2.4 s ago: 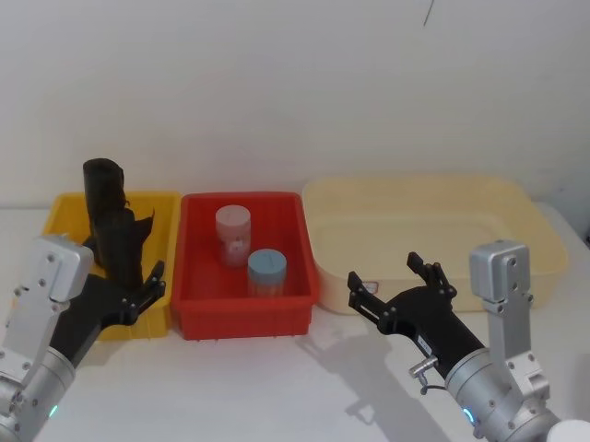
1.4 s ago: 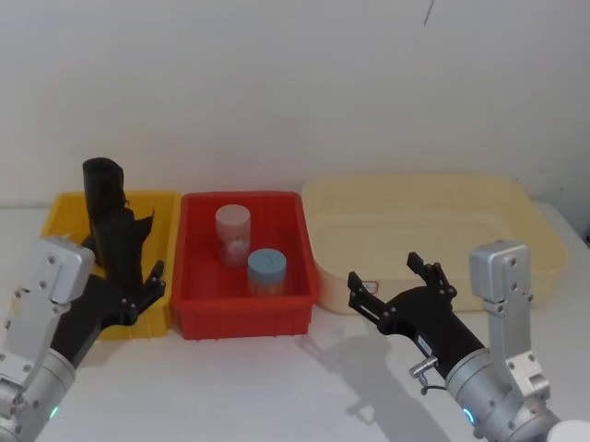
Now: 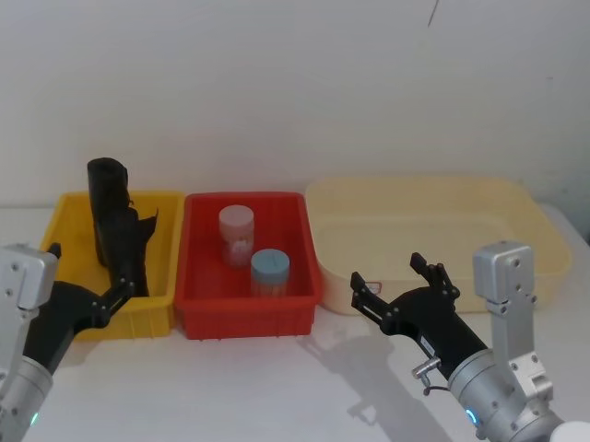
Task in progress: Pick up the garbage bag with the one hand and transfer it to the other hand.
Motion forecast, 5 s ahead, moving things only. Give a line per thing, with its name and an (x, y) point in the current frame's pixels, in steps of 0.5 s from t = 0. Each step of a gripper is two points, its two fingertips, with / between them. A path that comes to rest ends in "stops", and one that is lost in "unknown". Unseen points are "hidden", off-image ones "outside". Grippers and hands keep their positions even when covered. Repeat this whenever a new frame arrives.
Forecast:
black garbage bag roll: (121, 255) (121, 255) (121, 255) (124, 250) (140, 222) (156, 195) (190, 178) (252, 181) (303, 197) (318, 204) (322, 205)
robot's left gripper: (61, 244)/(128, 264) (68, 230)/(133, 250) (82, 215)/(142, 234) (101, 213)/(137, 224) (103, 196)/(136, 207) (127, 141)/(160, 156) (182, 116)/(212, 136) (251, 124)/(276, 147) (303, 142)/(324, 165) (316, 148)/(336, 171) (319, 150)/(339, 172)
robot's right gripper: (350, 271)/(408, 251) (350, 271)/(408, 251) (350, 271)/(408, 251) (350, 271)/(408, 251) (350, 271)/(408, 251) (350, 271)/(408, 251) (350, 271)/(408, 251) (350, 271)/(408, 251) (350, 271)/(408, 251) (350, 271)/(408, 251) (337, 277)/(394, 251)

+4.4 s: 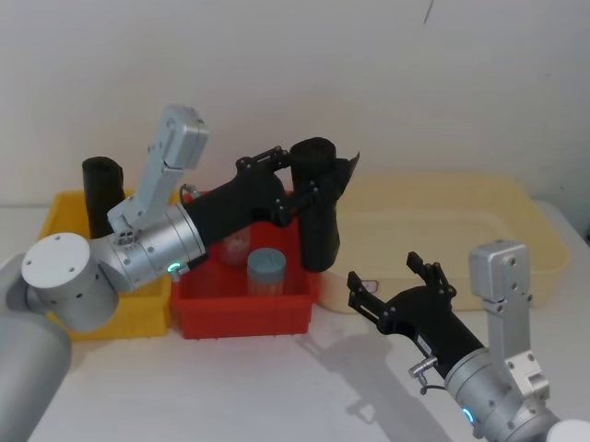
black garbage bag roll: (317, 203) (322, 205) (322, 206) (323, 206) (323, 206) (322, 207) (320, 208) (321, 208) (324, 205) (327, 196) (331, 188)
robot's left gripper: (314, 148)/(335, 170) (319, 150)/(339, 172) (320, 151)/(340, 173) (320, 151)/(340, 173) (320, 151)/(340, 173) (320, 151)/(340, 173) (320, 151)/(340, 173) (320, 151)/(340, 173) (320, 151)/(340, 173) (316, 146)/(345, 179) (311, 142)/(348, 184)
robot's right gripper: (350, 271)/(408, 251) (342, 274)/(399, 250) (316, 290)/(371, 257) (304, 285)/(359, 255) (293, 268)/(347, 241) (279, 259)/(333, 232) (269, 254)/(322, 228) (276, 248)/(321, 228) (294, 232)/(322, 223) (296, 221)/(325, 212) (298, 216)/(327, 207)

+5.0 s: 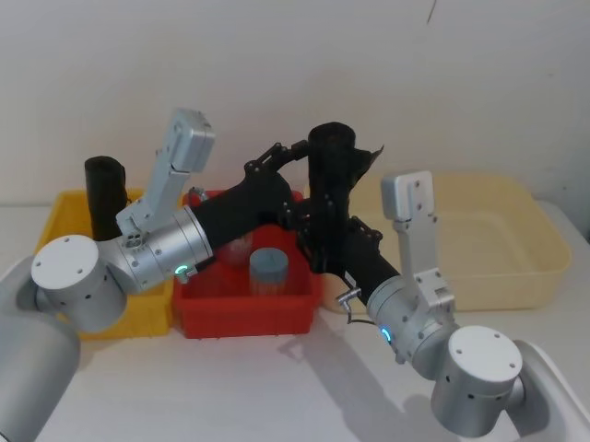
black garbage bag roll: (331, 188) (355, 181) (404, 163) (417, 204) (393, 255) (388, 265) stops
robot's left gripper: (311, 142)/(348, 184) (311, 142)/(348, 184) (311, 142)/(348, 184) (310, 142)/(347, 183) (285, 135)/(327, 176) (239, 127)/(290, 167) (178, 125)/(239, 162) (91, 133)/(164, 165) outside/(75, 175) outside/(30, 181) outside/(15, 184)
robot's right gripper: (298, 216)/(327, 207) (332, 206)/(360, 200) (384, 185)/(412, 181) (406, 170)/(457, 166) (385, 171)/(439, 164) (332, 195)/(386, 183) (291, 232)/(345, 213) (273, 250)/(326, 227) (261, 259)/(312, 230) (251, 272)/(300, 241) (244, 279)/(292, 247)

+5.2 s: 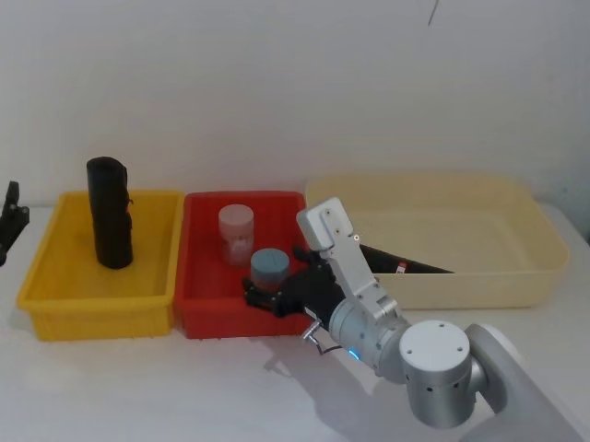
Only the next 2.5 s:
toothpick jar with blue lid: (266, 276) (270, 275) (273, 274) (282, 239) (325, 166) (363, 168)
robot's right gripper: (240, 277)/(287, 245) (237, 272)/(283, 243) (249, 259)/(280, 241) (261, 215)/(295, 201) (314, 138)/(350, 132) (359, 135)/(395, 130)

